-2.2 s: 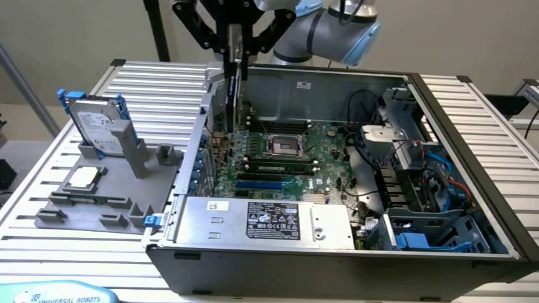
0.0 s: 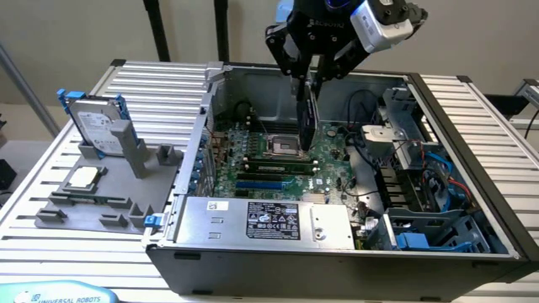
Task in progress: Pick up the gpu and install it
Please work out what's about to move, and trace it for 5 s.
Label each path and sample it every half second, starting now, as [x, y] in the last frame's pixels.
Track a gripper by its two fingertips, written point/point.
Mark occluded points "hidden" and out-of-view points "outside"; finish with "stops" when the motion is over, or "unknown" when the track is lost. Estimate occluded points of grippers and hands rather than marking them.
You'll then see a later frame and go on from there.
gripper: [313, 98]/[301, 98] [317, 104]/[306, 103] [317, 105]/[306, 104] [317, 105]/[306, 104] [317, 105]/[306, 104] [317, 105]/[306, 105] [316, 106]/[305, 107] [315, 107]/[304, 109] [313, 109]/[303, 110] stops

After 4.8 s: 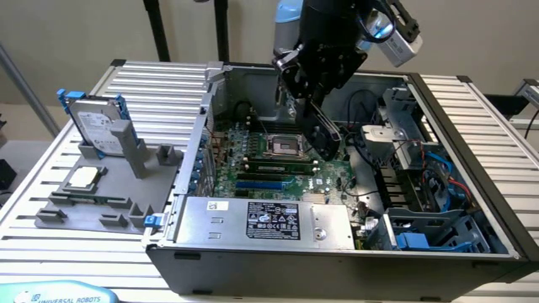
black graphics card: [310, 123] [309, 123] [308, 124] [307, 125] [307, 127] [306, 128] [304, 130] [303, 132] [302, 134] stops
gripper: [312, 111]/[303, 114] [311, 113]/[302, 116] [310, 114]/[302, 118] [310, 117]/[303, 121] [309, 119]/[303, 124] [309, 122]/[303, 127] [308, 124]/[304, 130] [307, 127]/[304, 133] stops

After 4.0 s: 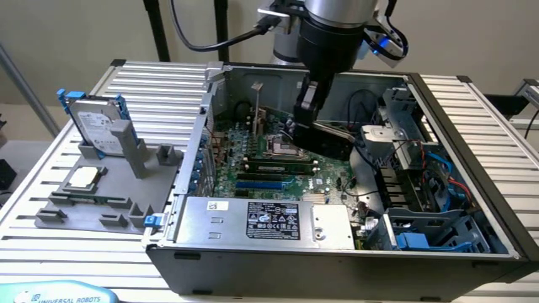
black graphics card: [302, 134] [301, 135] [300, 137] [299, 138] [298, 139] [292, 143] [283, 147] [271, 149] [266, 152] [264, 156] [261, 159]
gripper: [306, 128]/[304, 134] [305, 127]/[303, 134] [304, 129]/[303, 136] [302, 132]/[302, 139] [301, 135]/[302, 143] [295, 139]/[296, 146] [284, 143]/[285, 150] [272, 145]/[273, 153] [265, 149]/[265, 156] [263, 153]/[263, 161] [261, 157]/[261, 164]

